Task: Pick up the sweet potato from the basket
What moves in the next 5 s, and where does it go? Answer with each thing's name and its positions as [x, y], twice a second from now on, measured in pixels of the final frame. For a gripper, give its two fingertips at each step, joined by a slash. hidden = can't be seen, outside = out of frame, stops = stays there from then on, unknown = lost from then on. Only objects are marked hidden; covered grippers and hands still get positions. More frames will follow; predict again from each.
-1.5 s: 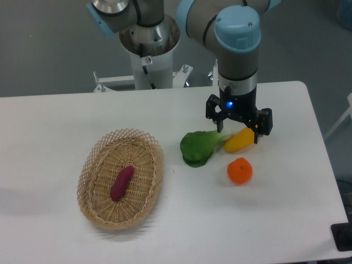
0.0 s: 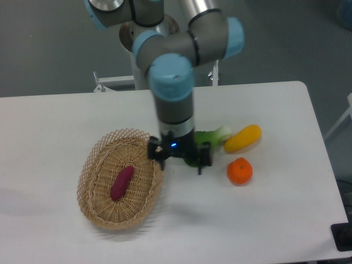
purple sweet potato: [122, 183] [122, 183] [122, 183] [122, 183] [122, 183] [122, 184] [121, 185] [124, 189] [187, 190] [250, 163] [265, 155]
gripper: [200, 170]/[166, 166] [159, 179]/[127, 174] [149, 180]/[119, 173] [136, 181]/[108, 173] [133, 182]/[107, 174] [132, 186]/[112, 180] [126, 186]/[118, 183] [126, 190]/[117, 186] [184, 195]/[174, 192] [261, 162]/[250, 159] [278, 152]/[266, 149]

